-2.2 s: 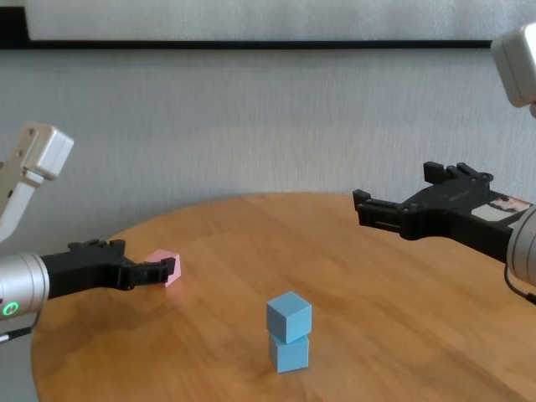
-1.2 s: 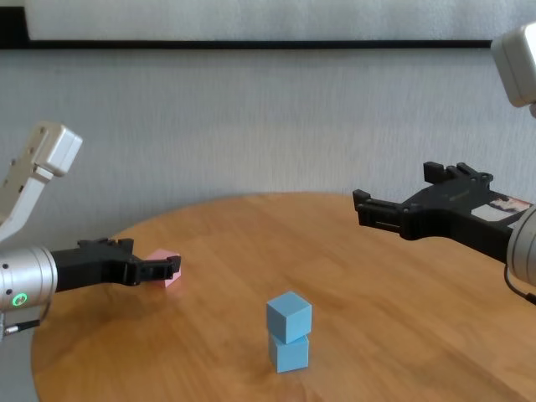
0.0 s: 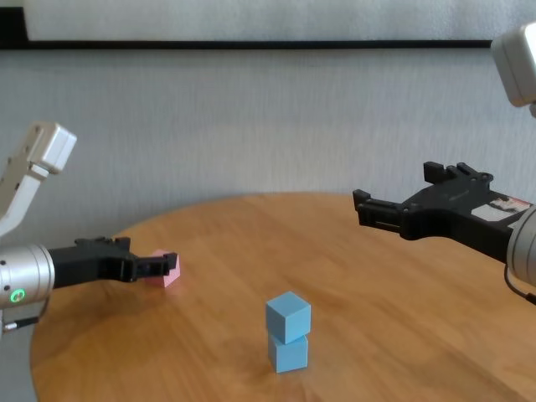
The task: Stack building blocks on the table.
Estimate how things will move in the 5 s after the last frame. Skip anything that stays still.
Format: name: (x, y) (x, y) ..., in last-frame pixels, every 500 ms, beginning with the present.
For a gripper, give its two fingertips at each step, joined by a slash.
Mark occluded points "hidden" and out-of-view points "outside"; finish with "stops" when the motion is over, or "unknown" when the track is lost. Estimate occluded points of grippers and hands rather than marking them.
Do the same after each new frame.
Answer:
pink cube: (162, 268) (162, 268) (162, 268) (162, 268) (162, 268) (157, 265) (156, 265) (156, 265) (156, 265) (156, 265) (156, 248)
robot's left gripper: (129, 242)/(172, 257) (129, 242)/(172, 257) (129, 243)/(172, 257) (130, 243)/(172, 257) (133, 244)/(169, 256) (139, 246)/(163, 254) (142, 247)/(159, 253) (142, 247)/(159, 253) (142, 247)/(159, 253) (142, 247)/(159, 253) (142, 228)/(160, 234)

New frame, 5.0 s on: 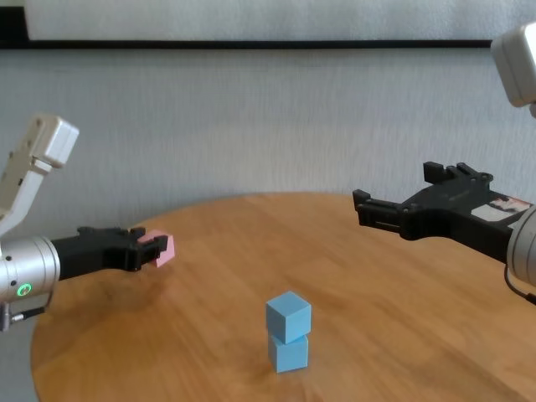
pink cube: (156, 248) (167, 225) (166, 209) (191, 222) (242, 243) (273, 257) (285, 267) (295, 284) (296, 290) (295, 294) (289, 291)
robot's left gripper: (142, 228)/(160, 234) (150, 203)/(167, 210) (155, 188)/(173, 198) (184, 197)/(202, 208) (231, 223)/(249, 234) (258, 230)/(277, 243) (274, 245)/(294, 257) (283, 260)/(303, 272) (284, 266)/(305, 279) (281, 267)/(301, 280) (274, 263)/(294, 276)

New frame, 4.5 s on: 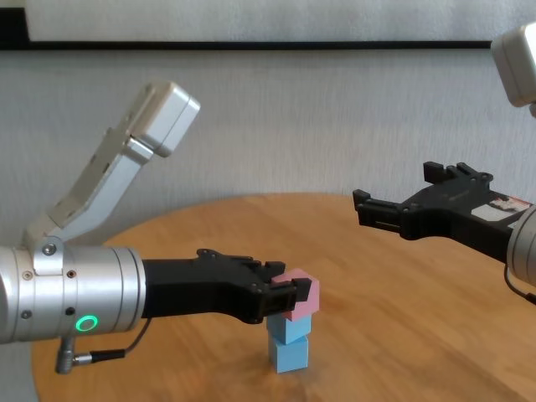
pink cube: (295, 294) (289, 291) (283, 287) stops
robot's left gripper: (281, 267)/(301, 280) (274, 263)/(294, 276) (270, 261)/(290, 273) (269, 259)/(288, 271) (268, 260)/(287, 272) (268, 260)/(288, 271) (266, 257)/(292, 273) (259, 244)/(301, 269) (222, 198)/(274, 223) (168, 148)/(227, 171) (155, 142)/(218, 167)
robot's right gripper: (353, 194)/(417, 170) (353, 194)/(417, 170) (353, 194)/(417, 170) (353, 194)/(417, 170) (353, 194)/(417, 170) (353, 194)/(417, 170) (353, 194)/(417, 170) (353, 194)/(417, 170) (353, 191)/(417, 167) (359, 181)/(424, 157) (369, 178)/(435, 151)

